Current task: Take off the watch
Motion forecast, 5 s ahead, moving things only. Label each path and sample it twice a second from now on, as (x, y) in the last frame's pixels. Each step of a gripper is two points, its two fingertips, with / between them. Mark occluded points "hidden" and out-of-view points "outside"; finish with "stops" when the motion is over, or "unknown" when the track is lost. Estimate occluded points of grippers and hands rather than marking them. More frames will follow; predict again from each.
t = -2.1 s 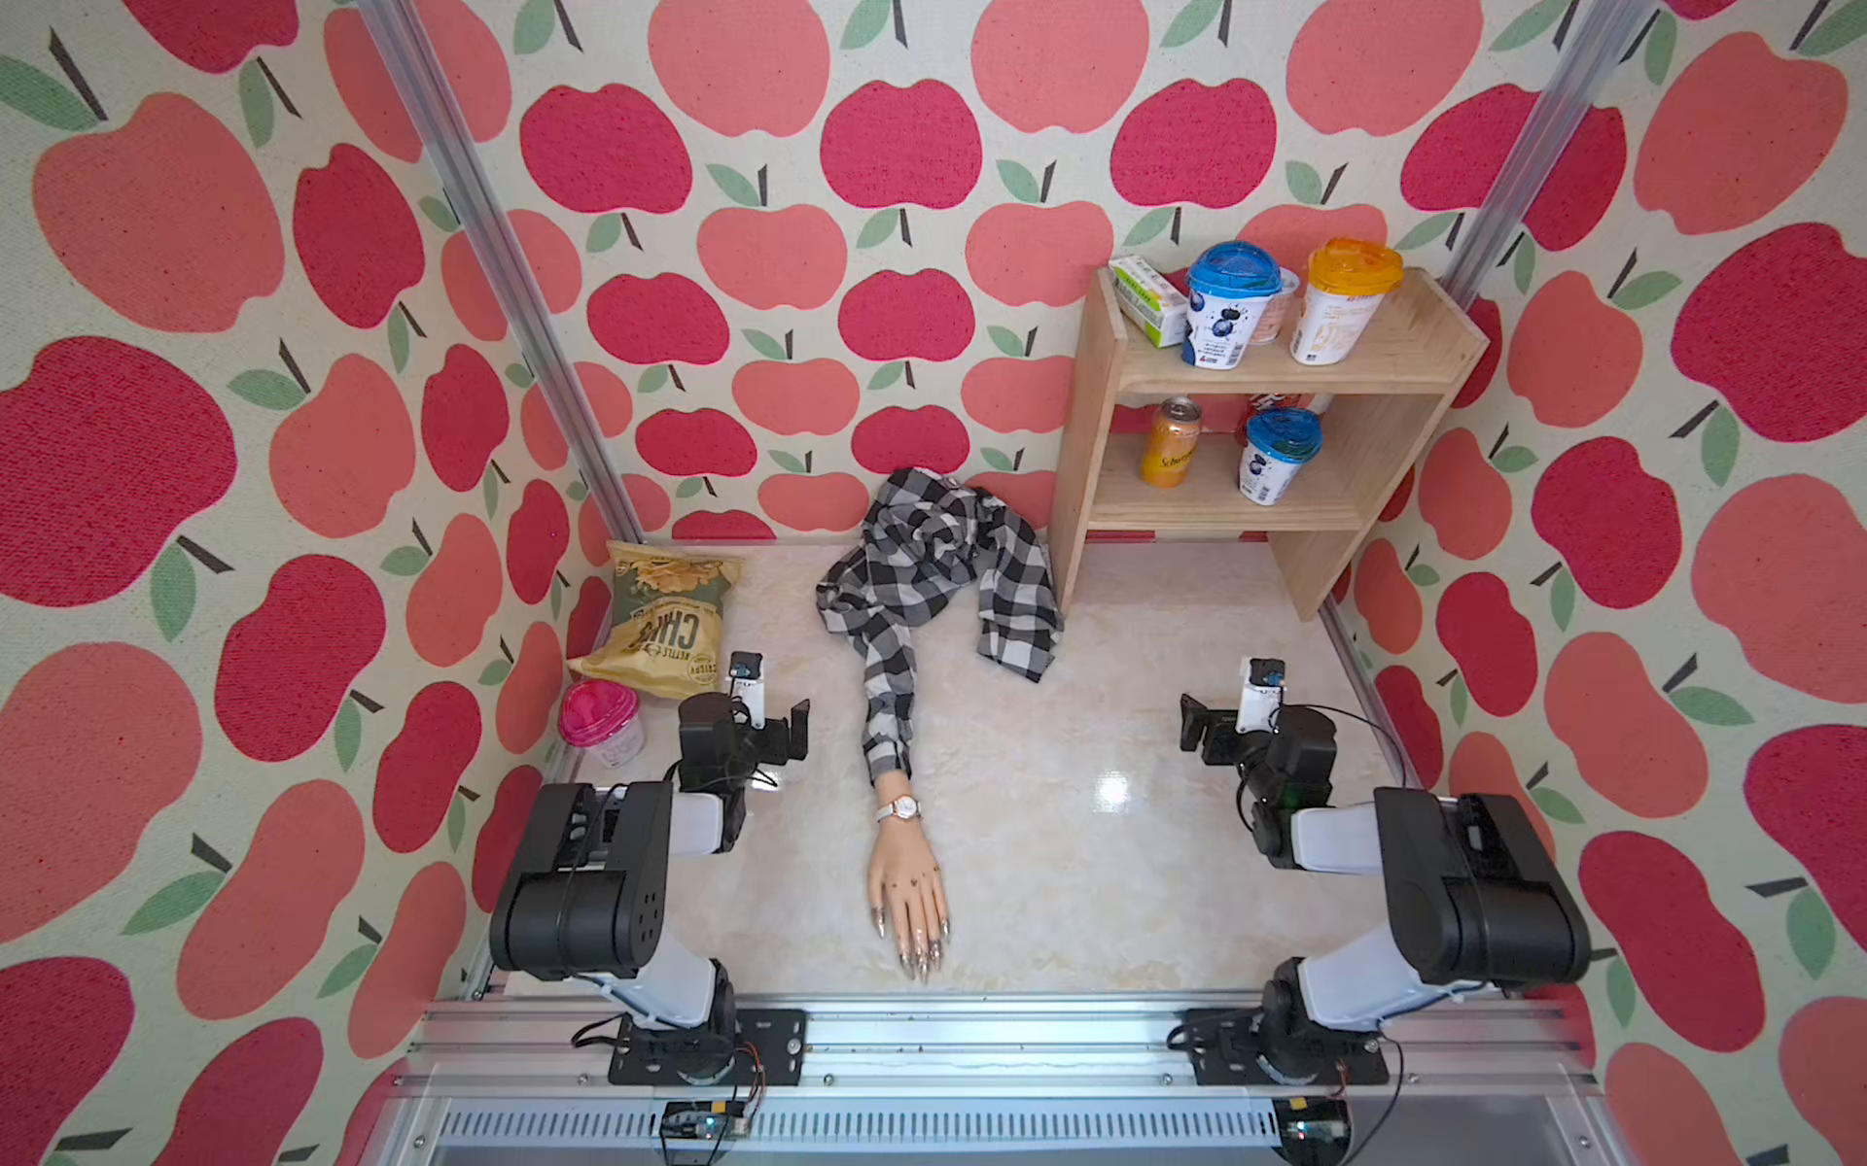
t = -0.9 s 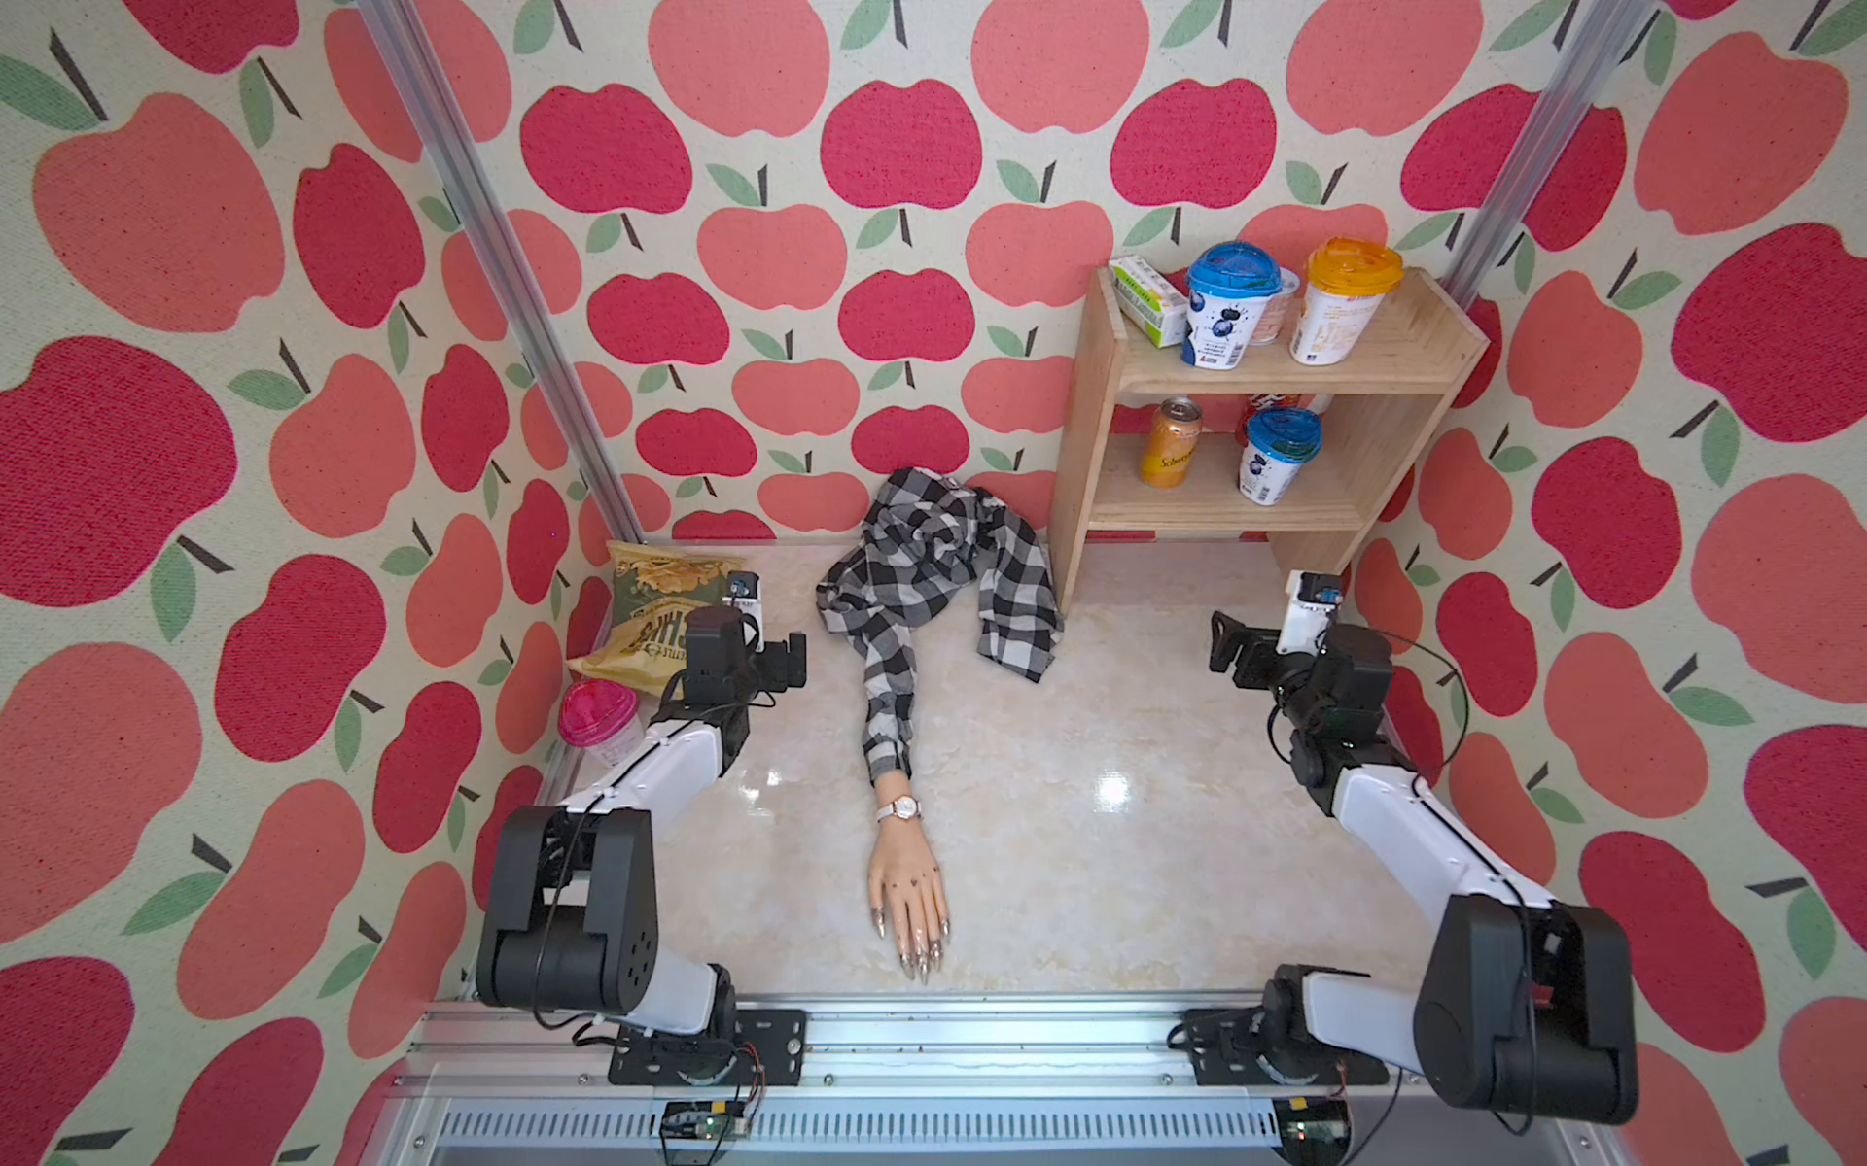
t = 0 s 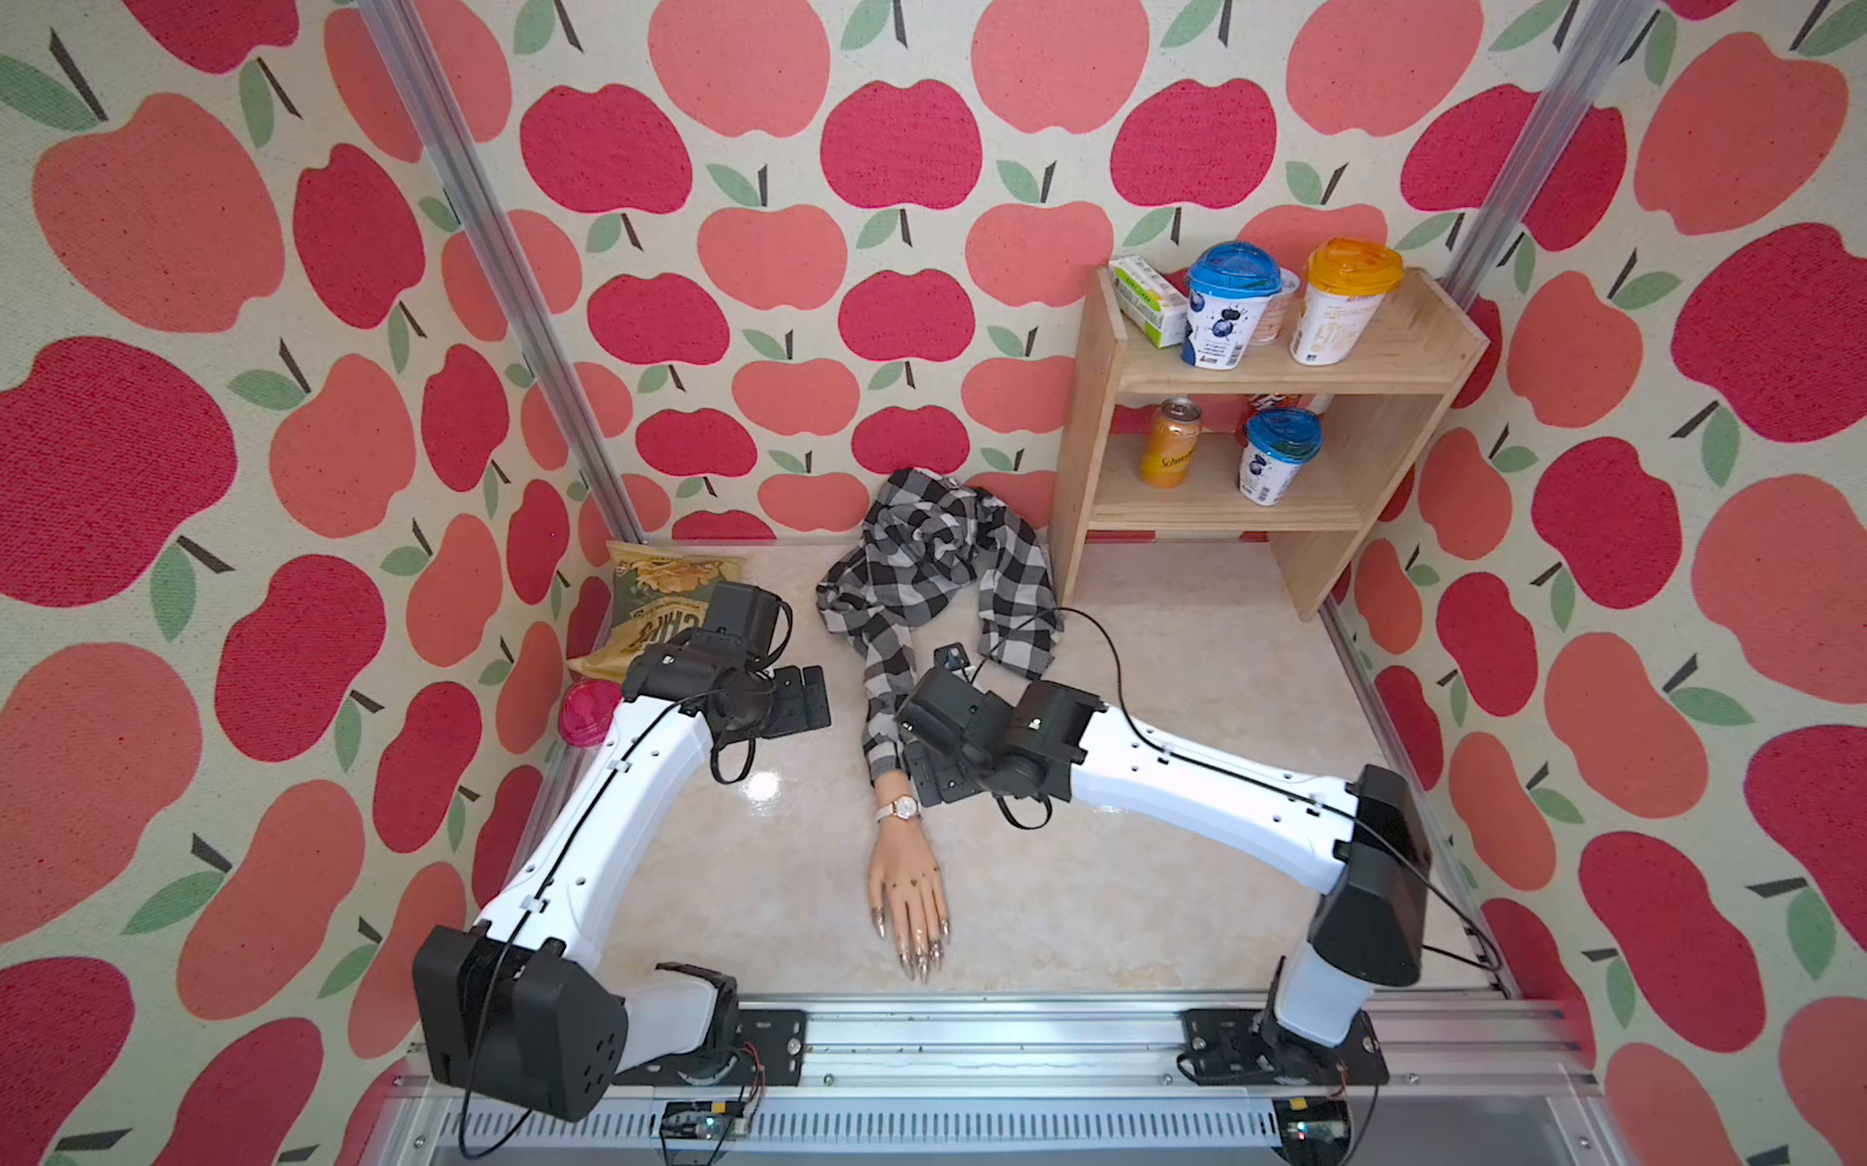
white wristwatch: (899, 807) hidden hidden hidden hidden hidden hidden hidden (927, 770) (912, 752) (903, 747)
mannequin hand: (904, 869) (904, 869) (904, 869) (904, 869) (905, 869) (907, 869) (910, 869) (960, 866) (933, 839) (921, 827) (908, 827)
robot's left gripper: (745, 724)/(820, 707) (729, 744)/(805, 721) (711, 739)/(786, 712) (697, 741)/(772, 715) (697, 742)/(774, 719) (714, 734)/(791, 714) (740, 733)/(814, 715) (731, 739)/(800, 711) (860, 745)/(907, 725) (889, 726)/(927, 707) (916, 719)/(920, 716)
robot's right gripper: (927, 765)/(1003, 740) (871, 821)/(937, 797) (867, 816)/(918, 798) (863, 821)/(913, 803) (871, 827)/(925, 811) (879, 838)/(925, 827) (886, 833)/(920, 826) (927, 830)/(959, 830) (896, 774)/(908, 785) (891, 758)/(895, 773) (895, 750)/(897, 767)

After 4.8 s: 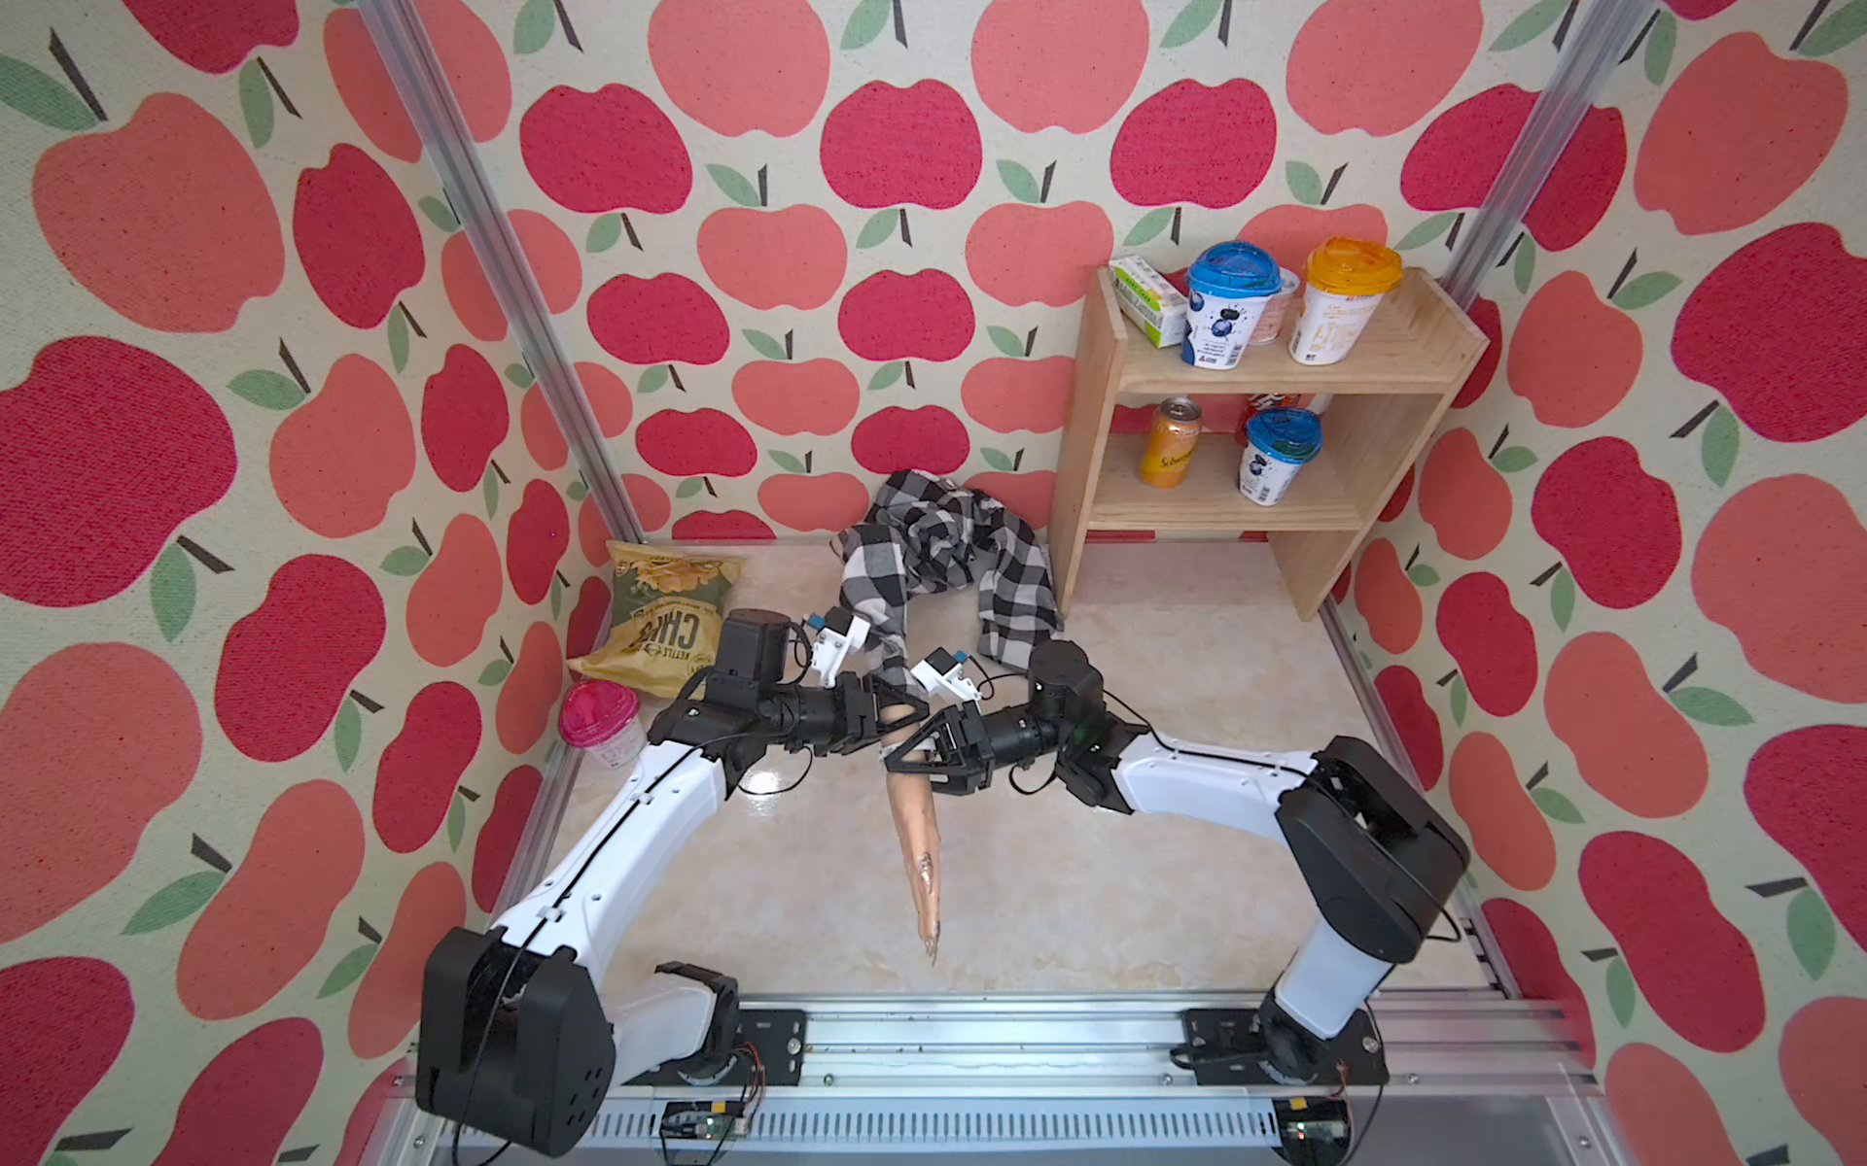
mannequin hand: (916, 831) (895, 820) (885, 809) (912, 823) (936, 840) stops
robot's left gripper: (907, 719)/(923, 709) (909, 719)/(918, 713) (886, 719)/(904, 718) (903, 751)/(921, 752) (913, 770)/(949, 769) (881, 763)/(948, 753) (862, 782)/(909, 771) (889, 784)/(918, 773) (893, 798)/(923, 785) (899, 837)/(924, 826) (904, 833)/(927, 822)
robot's right gripper: (887, 764)/(891, 779) (913, 739)/(915, 759) (1004, 711)/(1017, 723) (1033, 758)/(1058, 765) (1036, 783)/(1067, 788) (1019, 779)/(1050, 777) (948, 756)/(966, 744) (934, 766)/(953, 745) (932, 782)/(948, 758) (929, 785)/(942, 762) (932, 771)/(934, 767)

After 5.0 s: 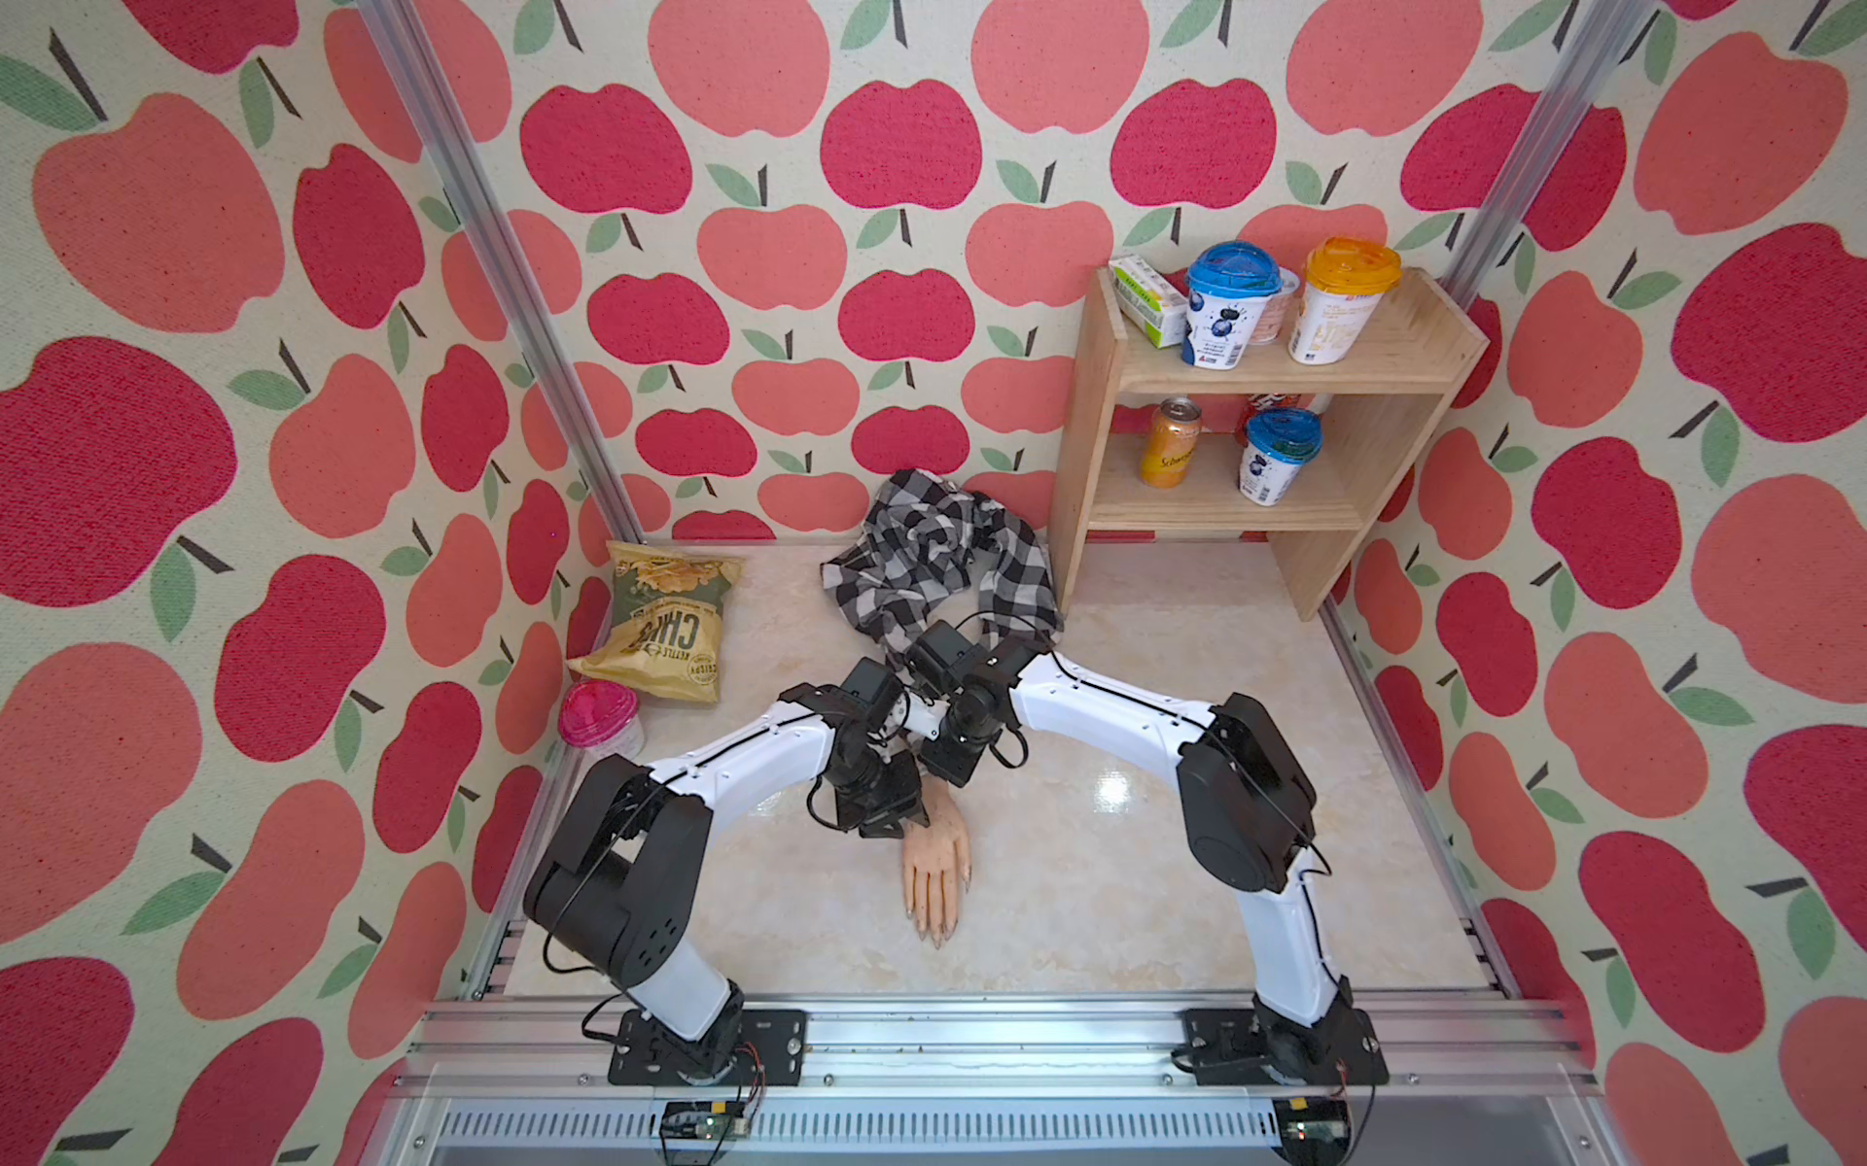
robot's left gripper: (904, 833)/(927, 822) (905, 831)/(923, 823) (899, 799)/(915, 790) (901, 787)/(918, 778) (914, 773)/(928, 767) (911, 768)/(925, 762) (921, 809)/(931, 804) (923, 797)/(945, 788) stops
robot's right gripper: (932, 771)/(934, 767) (941, 772)/(943, 769) (960, 779)/(963, 776) (951, 778)/(968, 761) (958, 770)/(975, 766) (958, 770)/(983, 756) (948, 769)/(966, 750) (947, 782)/(962, 762) stops

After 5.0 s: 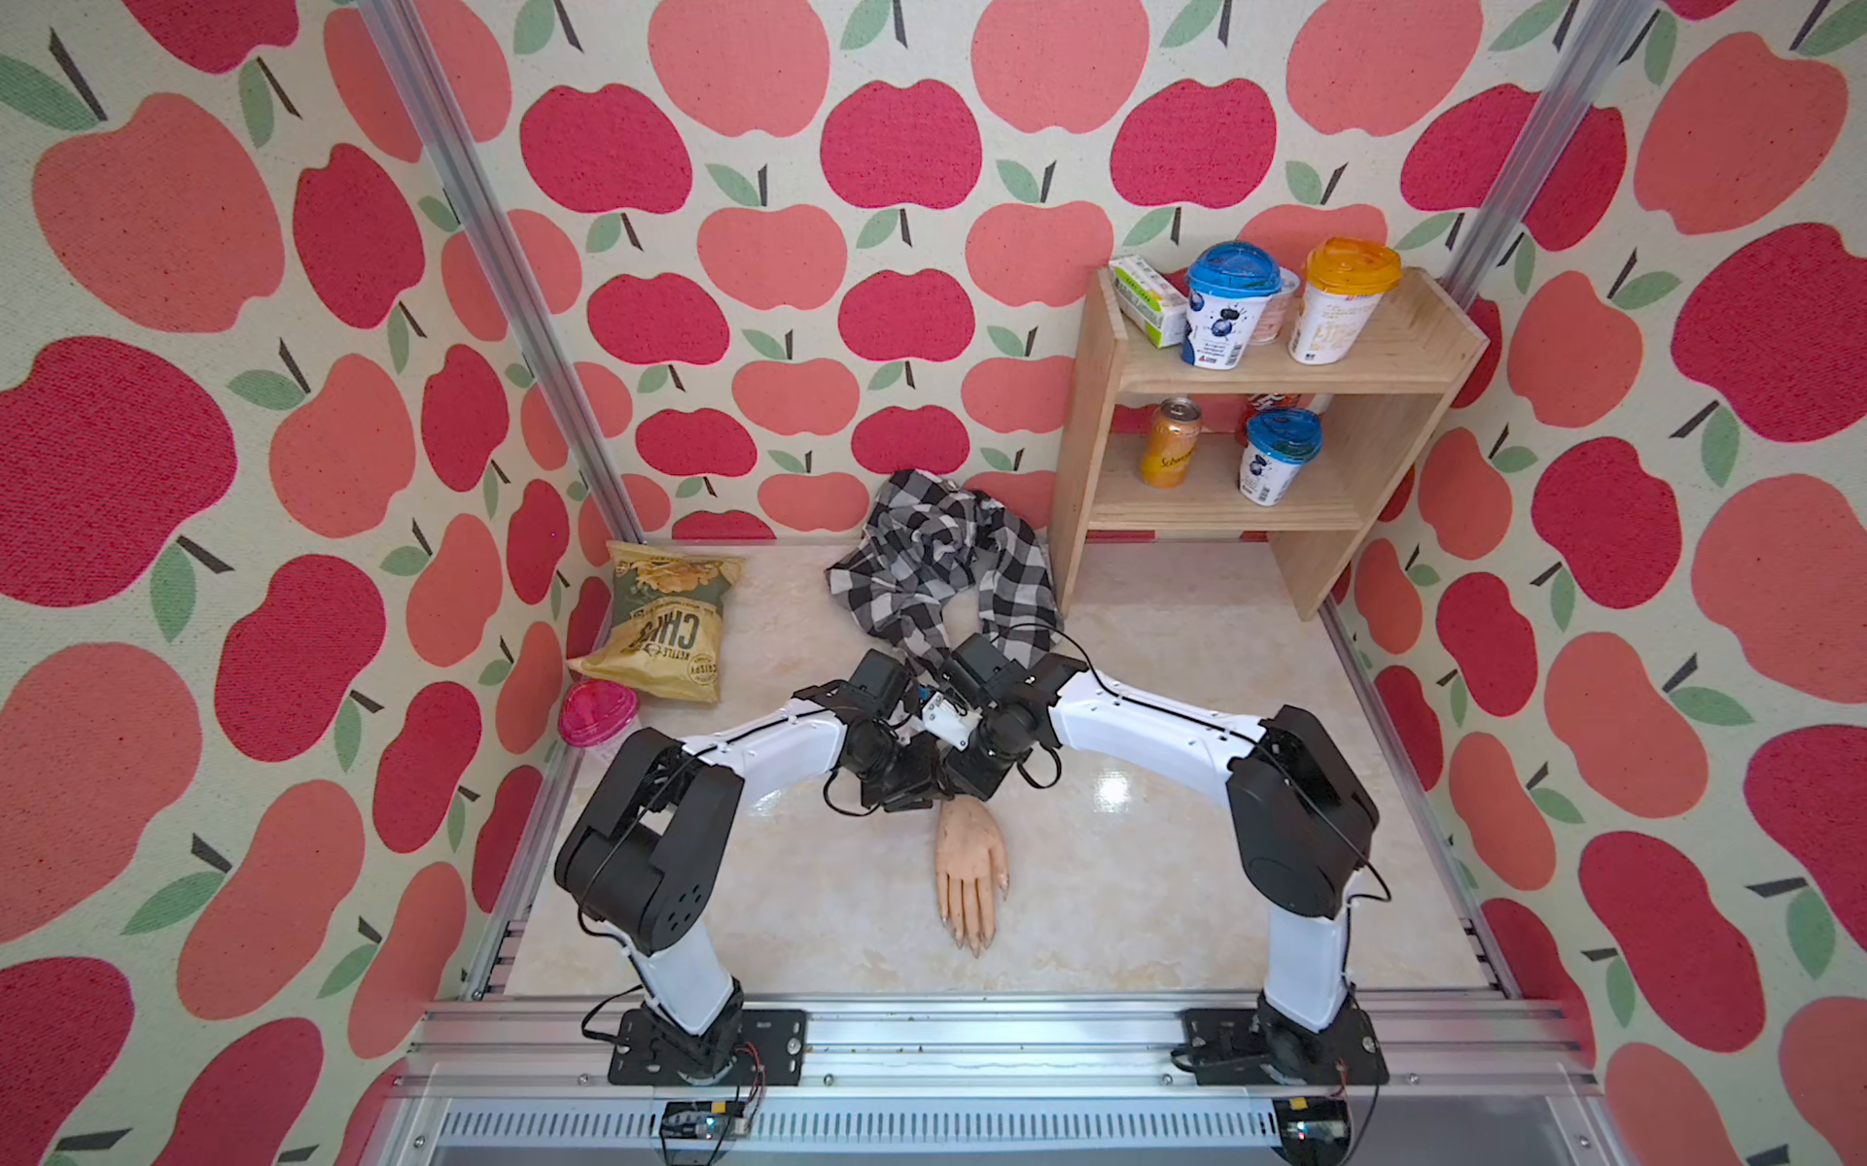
white wristwatch: hidden hidden hidden (980, 781) (989, 786) (998, 787) (1005, 782) (1009, 769) (1005, 757) (999, 746) (990, 753)
mannequin hand: (969, 851) (974, 851) (982, 849) (995, 846) (1009, 852) (1015, 856) (1020, 851) (1024, 834) (1017, 821) stops
robot's left gripper: (932, 803)/(952, 795) (940, 800)/(959, 792) (949, 797)/(960, 792) (957, 790)/(961, 788) (940, 790)/(950, 787) (948, 780)/(979, 781) (972, 792)/(1004, 797) (977, 774)/(1011, 782) (977, 761)/(1007, 770) (1000, 734)/(1002, 735) (994, 749)/(996, 751)
robot's right gripper: (951, 789)/(961, 775) (962, 782)/(968, 774) (967, 778)/(969, 775) (979, 773)/(981, 770) (998, 783)/(1000, 781) (996, 786)/(998, 785) (1007, 785)/(1009, 784) (1014, 772)/(1016, 771) (1015, 762)/(1017, 761) (1025, 775)/(1034, 771) (1053, 783)/(1055, 783)

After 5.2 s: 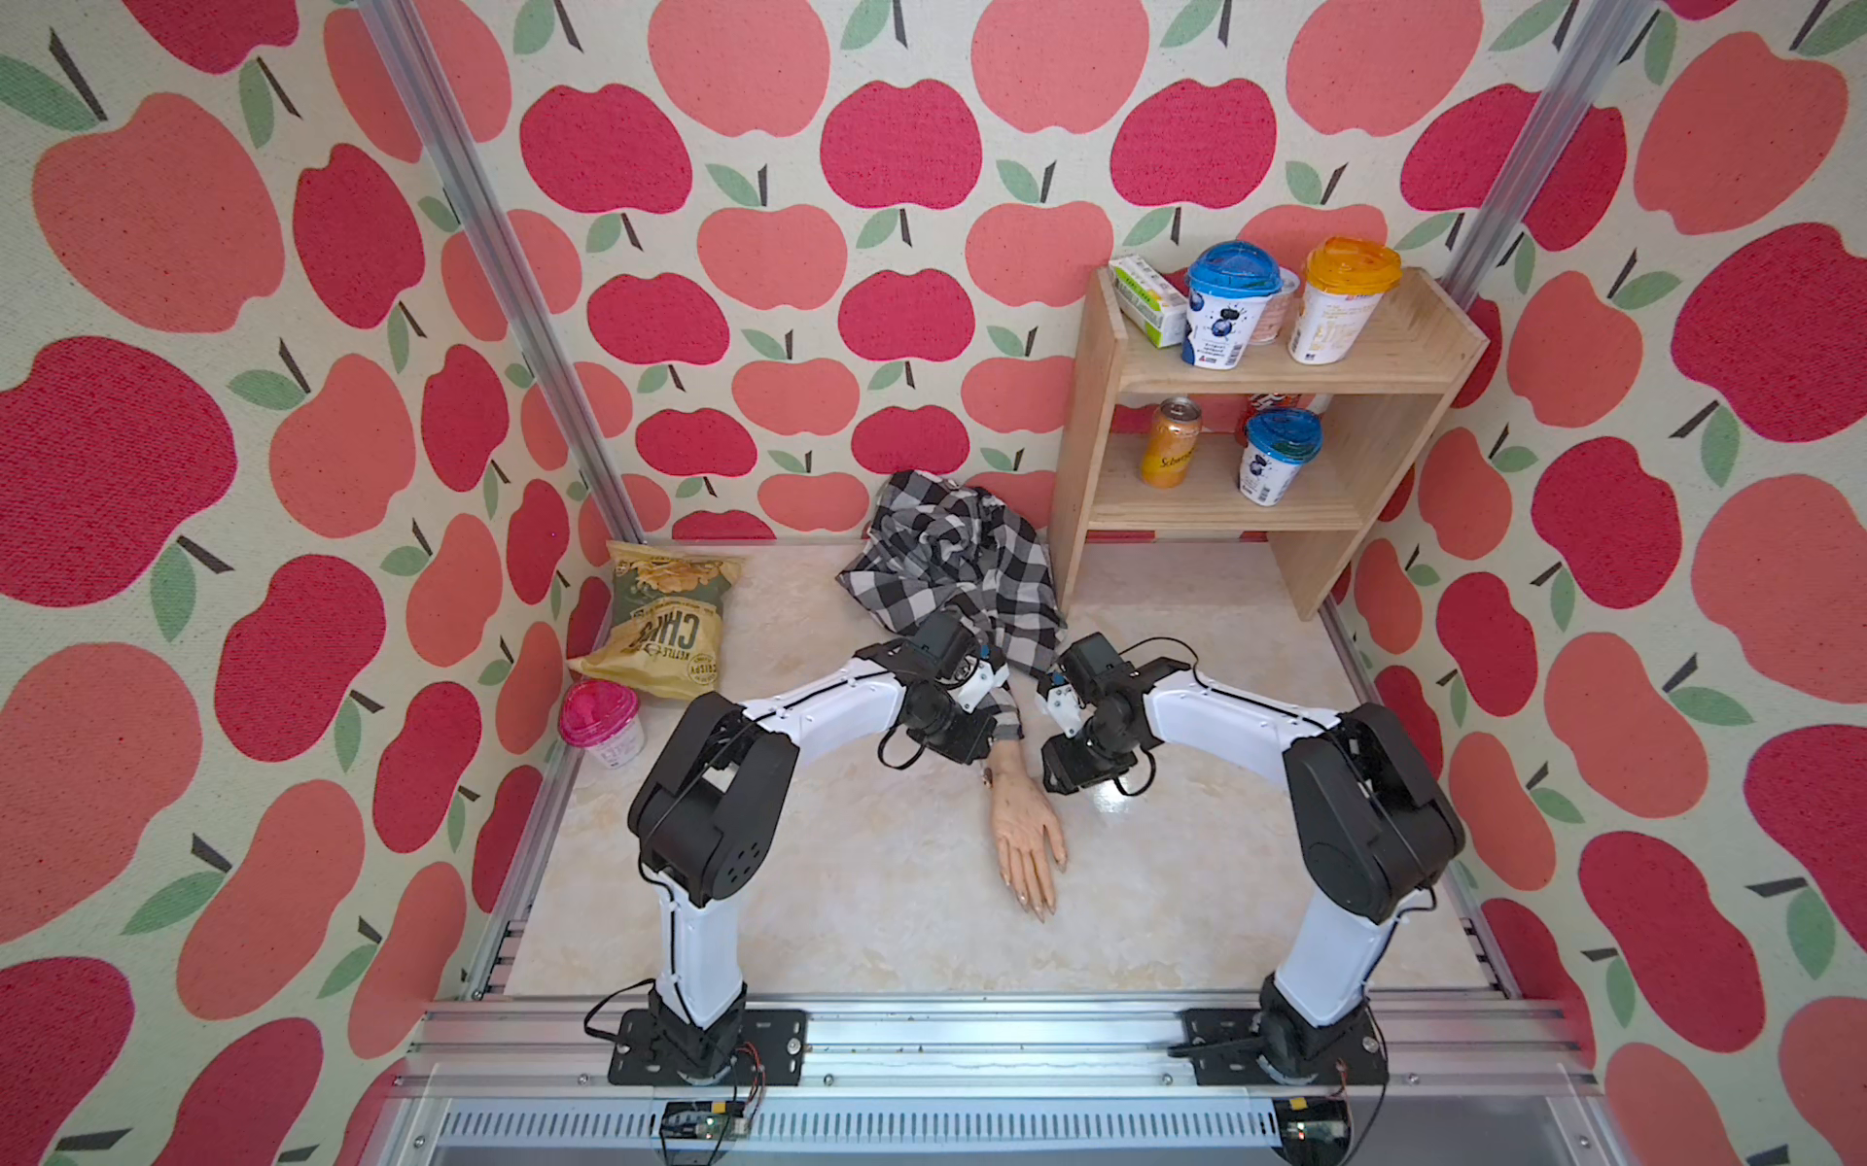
white wristwatch: (986, 758) (961, 758) (894, 785) (854, 817) (858, 789) (858, 762) stops
mannequin hand: (1024, 822) (1003, 824) (983, 831) stops
robot's left gripper: (984, 751)/(987, 752) (957, 730)/(960, 731) (857, 777)/(861, 777) (824, 798)/(826, 798) (851, 738)/(853, 738) (860, 722)/(862, 722) (866, 715)/(908, 715) (849, 695)/(903, 689) (910, 761)/(965, 766) (875, 755)/(941, 759) (797, 696)/(862, 691)
robot's right gripper: (1046, 787)/(1076, 777) (1048, 752)/(1080, 741) (1031, 740)/(1063, 727) (1024, 753)/(1055, 739) (1018, 762)/(1049, 747) (951, 802)/(978, 778) (962, 806)/(990, 781) (1001, 758)/(1040, 741) (1045, 784)/(1088, 783) (1078, 755)/(1130, 758) (1159, 683)/(1228, 692)

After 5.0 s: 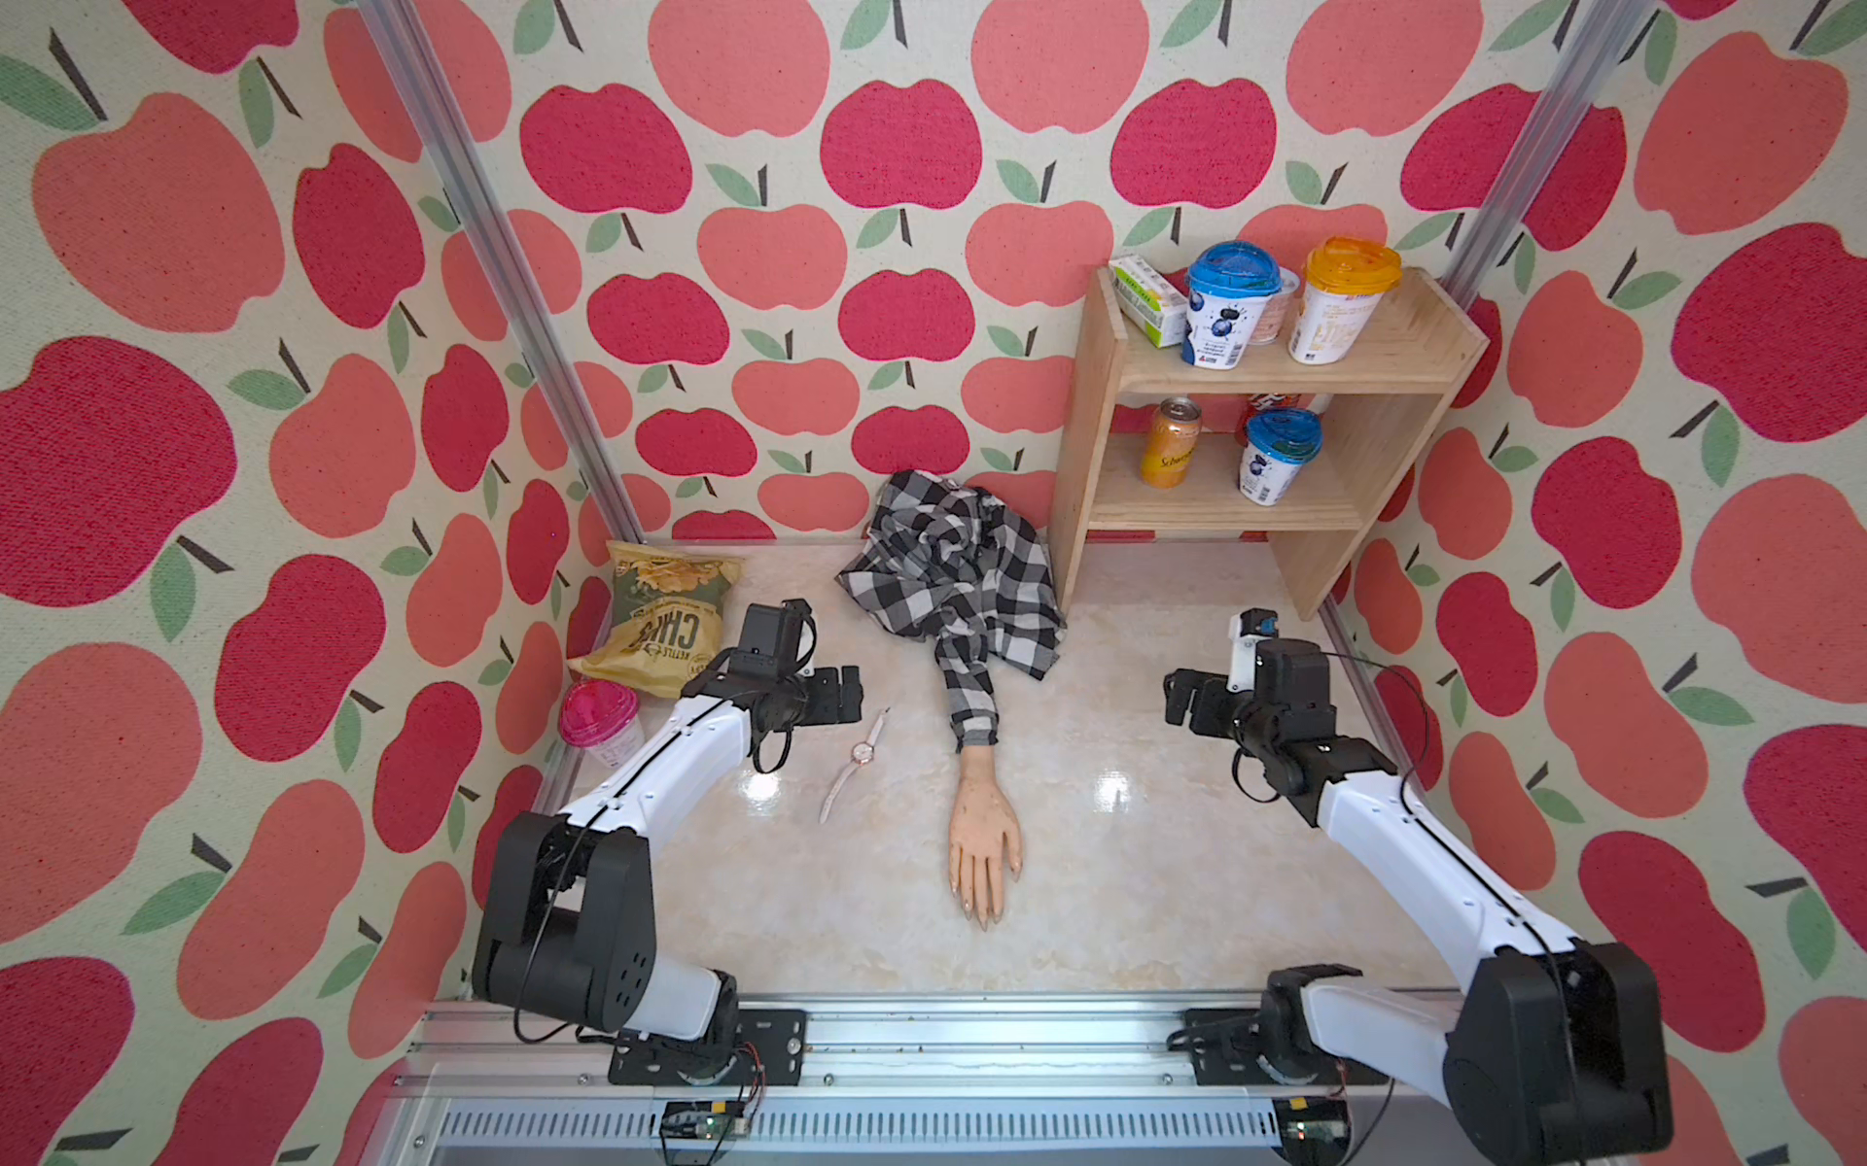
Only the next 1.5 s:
robot's left gripper: (794, 698)/(859, 694) (734, 707)/(799, 706) stops
robot's right gripper: (1167, 680)/(1236, 690) (1208, 711)/(1281, 720) (1188, 701)/(1255, 705) (1181, 698)/(1247, 697)

